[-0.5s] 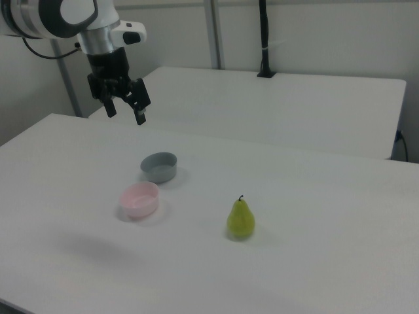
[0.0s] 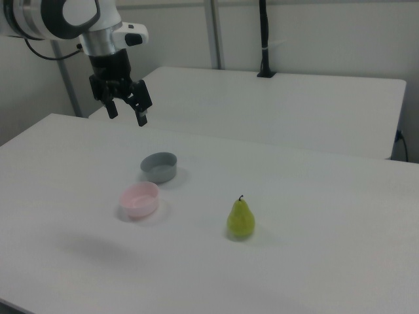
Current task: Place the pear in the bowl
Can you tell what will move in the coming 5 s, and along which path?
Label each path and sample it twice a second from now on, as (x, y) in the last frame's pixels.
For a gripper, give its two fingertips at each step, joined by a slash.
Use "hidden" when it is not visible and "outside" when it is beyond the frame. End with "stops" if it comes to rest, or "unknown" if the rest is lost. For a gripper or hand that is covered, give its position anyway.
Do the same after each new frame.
green pear: (241, 219) (241, 219) (241, 219) (241, 219) (241, 219) (239, 211) (238, 202) (223, 192) (187, 178) (150, 163) (131, 164)
gripper: (144, 124)/(117, 117) (157, 127)/(128, 121) (209, 148)/(177, 143) (241, 182)/(209, 178) (252, 213)/(221, 209) (255, 223)/(226, 219) (254, 221)/(230, 218) (250, 187)/(224, 185) (211, 152)/(187, 151) (148, 146)/(127, 146) (145, 171)/(124, 171)

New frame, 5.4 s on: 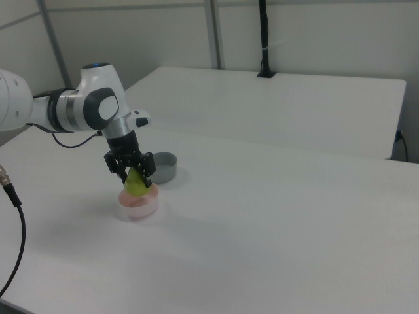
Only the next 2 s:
green pear: (137, 181) (137, 186) (138, 191) (138, 194) (138, 194)
gripper: (149, 185)/(129, 184) (149, 192)/(129, 191) (151, 192)/(127, 190) (150, 180)/(125, 178) (138, 145)/(112, 144)

